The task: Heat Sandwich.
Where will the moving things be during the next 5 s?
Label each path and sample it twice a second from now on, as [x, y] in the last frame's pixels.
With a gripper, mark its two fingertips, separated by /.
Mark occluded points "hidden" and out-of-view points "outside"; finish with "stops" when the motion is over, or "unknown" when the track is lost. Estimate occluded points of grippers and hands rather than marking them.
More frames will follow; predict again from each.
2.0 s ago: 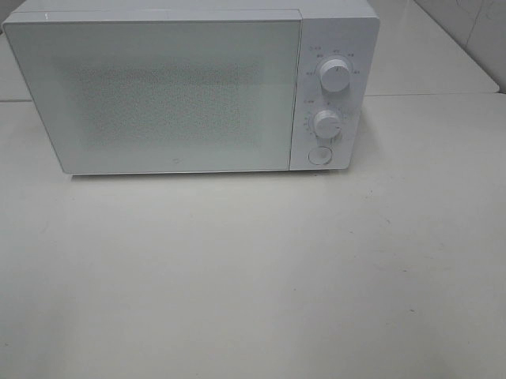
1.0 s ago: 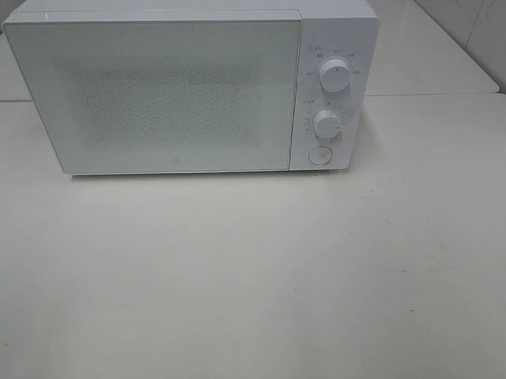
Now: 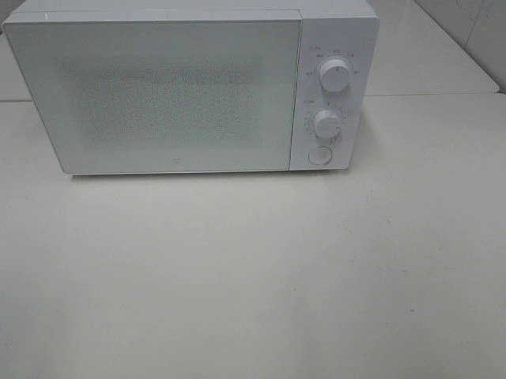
black robot gripper: outside outside outside outside outside outside outside outside [446, 159]/[451, 159] [373, 170]/[378, 170] [343, 176]/[347, 177]

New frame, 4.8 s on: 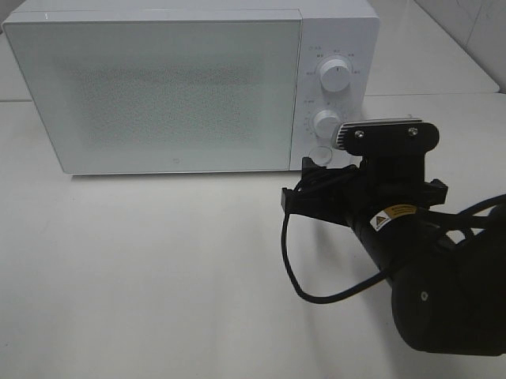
white microwave door: [166, 96] [166, 96] [166, 96] [166, 96] [166, 96] [166, 96] [166, 96] [166, 96] [166, 96] [166, 97] [139, 140]
black robot gripper: [345, 176]/[350, 176] [338, 177]/[343, 178] [338, 178]/[342, 182] [339, 180]/[339, 185] [338, 177]/[338, 182] [334, 169]/[334, 173] [330, 161]/[330, 165] [326, 154]/[326, 158] [322, 154]/[322, 158] [319, 152]/[319, 156] [317, 152]/[317, 156]

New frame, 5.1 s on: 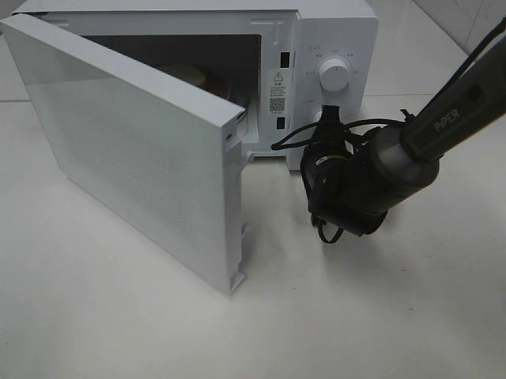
white microwave door: [133, 150] [103, 172] stops
black robot gripper: [316, 152]/[316, 156] [316, 152]/[316, 156] [317, 152]/[317, 156] [320, 160]/[321, 164] [322, 178]/[325, 182] [318, 219]/[322, 221] [328, 257]/[333, 258] [343, 253]/[349, 256] [348, 237]/[355, 245] [349, 211]/[360, 240] [346, 186]/[361, 234]

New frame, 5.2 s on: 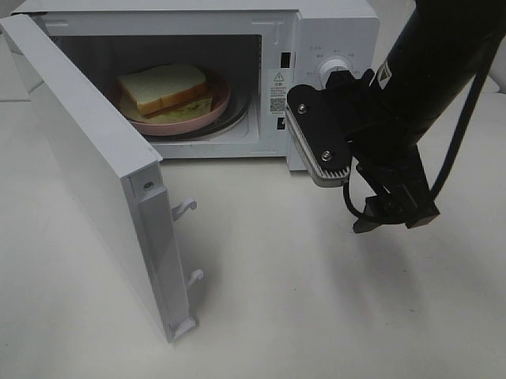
black robot gripper: [338, 178]/[355, 231] [297, 141]/[318, 187] [268, 118]/[286, 162] [241, 111]/[256, 153] [218, 110]/[232, 151] [207, 108]/[219, 146] [200, 103]/[211, 137] [199, 107]/[207, 133] [198, 111]/[203, 128] [197, 114]/[199, 124] [195, 115]/[198, 125]

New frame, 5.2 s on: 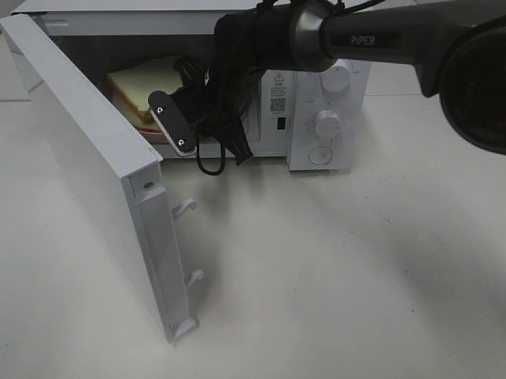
pink plate with sandwich: [161, 99] [166, 95] [174, 101] [197, 115] [227, 134] [272, 158] [321, 170] [377, 170] [439, 170] [487, 165] [504, 156]
black robot gripper: [195, 116]/[198, 125] [211, 107]/[215, 116] [226, 110]/[230, 119] [256, 124]/[260, 132] [293, 142]/[297, 151] [338, 176]/[335, 195] [389, 204]/[375, 231] [443, 210]/[426, 233] [482, 207]/[476, 226] [504, 205]/[504, 221] outside

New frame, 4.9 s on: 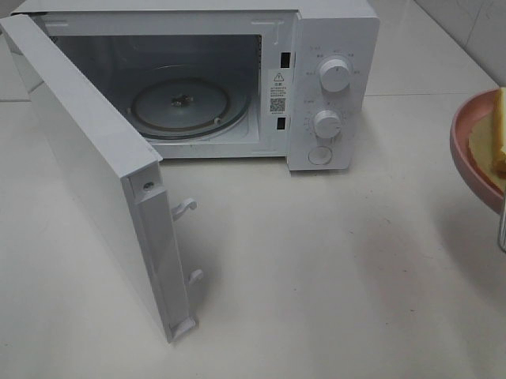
pink plate with sandwich: [504, 156] hidden hidden hidden [504, 251] [504, 266] [504, 272] stops
black robot gripper: outside outside outside outside [494, 255]/[484, 265] [481, 271]/[469, 282] [475, 269]/[442, 281] [481, 255]/[426, 270] [504, 249]/[478, 261] outside outside

